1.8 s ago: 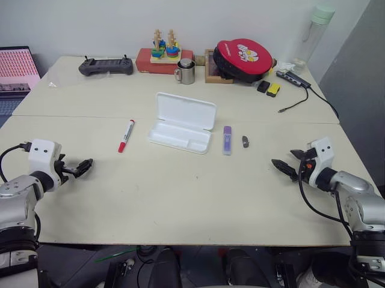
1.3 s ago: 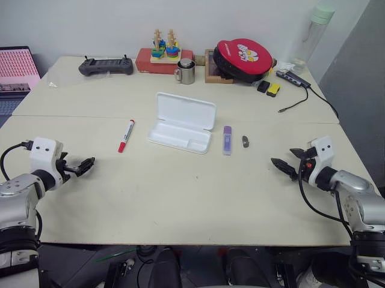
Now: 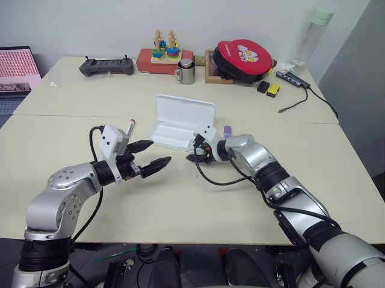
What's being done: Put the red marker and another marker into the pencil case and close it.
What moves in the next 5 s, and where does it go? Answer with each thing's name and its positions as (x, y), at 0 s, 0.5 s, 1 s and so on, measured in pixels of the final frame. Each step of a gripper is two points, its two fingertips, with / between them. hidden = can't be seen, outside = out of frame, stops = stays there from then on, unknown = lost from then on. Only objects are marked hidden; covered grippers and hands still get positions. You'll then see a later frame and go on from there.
white pencil case: (182, 124) (183, 129) (179, 139) stops
red and white marker: (126, 136) (126, 136) (126, 136) (127, 136) (128, 135) (128, 134) (134, 103) (179, 81) (180, 124) (180, 152) (180, 154)
left gripper: (171, 158)/(154, 142) (168, 155)/(150, 139) (153, 150)/(134, 139) (137, 142)/(114, 138) (133, 144)/(111, 143) (131, 142)/(118, 141) (133, 117)/(128, 114) (170, 97)/(165, 91) (170, 131)/(168, 125) (170, 154)/(171, 142) (184, 148)/(180, 126)
right gripper: (186, 157)/(192, 144) (189, 159)/(192, 154) (187, 170)/(189, 164) (181, 162)/(186, 149) (174, 141)/(186, 119) (176, 137)/(189, 116) (188, 125)/(202, 105) (217, 102)/(233, 82) (221, 124)/(237, 104) (221, 140)/(237, 120) (216, 147)/(232, 131)

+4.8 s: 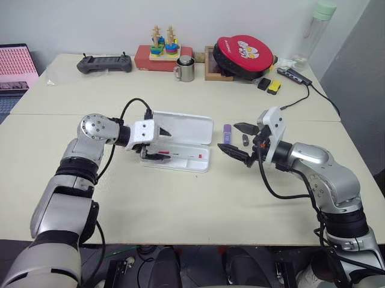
purple highlighter: (227, 139) (227, 139) (228, 139) (233, 118) (178, 129) (159, 161) (162, 158) (165, 160) stops
small gray eraser: (245, 140) hidden hidden hidden hidden (245, 140) (245, 140) (245, 140) hidden (245, 140) (235, 145)
left gripper: (171, 157)/(171, 136) (203, 134)/(192, 112) (205, 135)/(193, 112) (198, 132)/(185, 110) (144, 174)/(129, 155) (131, 184)/(110, 165) (131, 179)/(109, 161) (135, 177)/(115, 158) (161, 165)/(143, 145) (195, 153)/(181, 132) (195, 152)/(182, 132)
right gripper: (217, 145)/(233, 125) (214, 151)/(229, 140) (223, 146)/(230, 143) (232, 127)/(238, 121) (185, 140)/(191, 131) (165, 168)/(170, 158) (168, 163)/(172, 154) (168, 164)/(174, 148) (188, 153)/(201, 134) (230, 143)/(244, 133) (231, 149)/(237, 142)

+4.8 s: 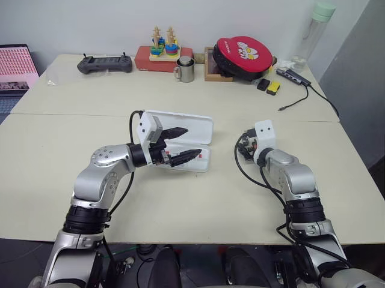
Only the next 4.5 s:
white pencil case: (179, 142) (179, 142) (179, 142) (179, 142) (179, 142) (177, 142) (175, 148) (174, 154) stops
small gray eraser: (245, 140) (220, 152) (194, 163) (199, 163) (201, 163) (201, 163) (201, 163) hidden hidden hidden
left gripper: (202, 150)/(188, 130) (185, 155)/(173, 135) (169, 160)/(157, 140) (170, 158)/(157, 138) (170, 142)/(153, 125) (163, 129)/(145, 116) (157, 143)/(141, 127) (157, 155)/(143, 138) (141, 150)/(122, 140) (123, 143)/(99, 140)
right gripper: (240, 144)/(247, 138) (217, 155)/(223, 149) (195, 167)/(198, 160) (195, 164)/(203, 153) (196, 131)/(206, 119) (202, 107)/(208, 102) (196, 129)/(199, 126) (190, 150)/(192, 147) (219, 154)/(228, 148) (249, 149)/(265, 142)

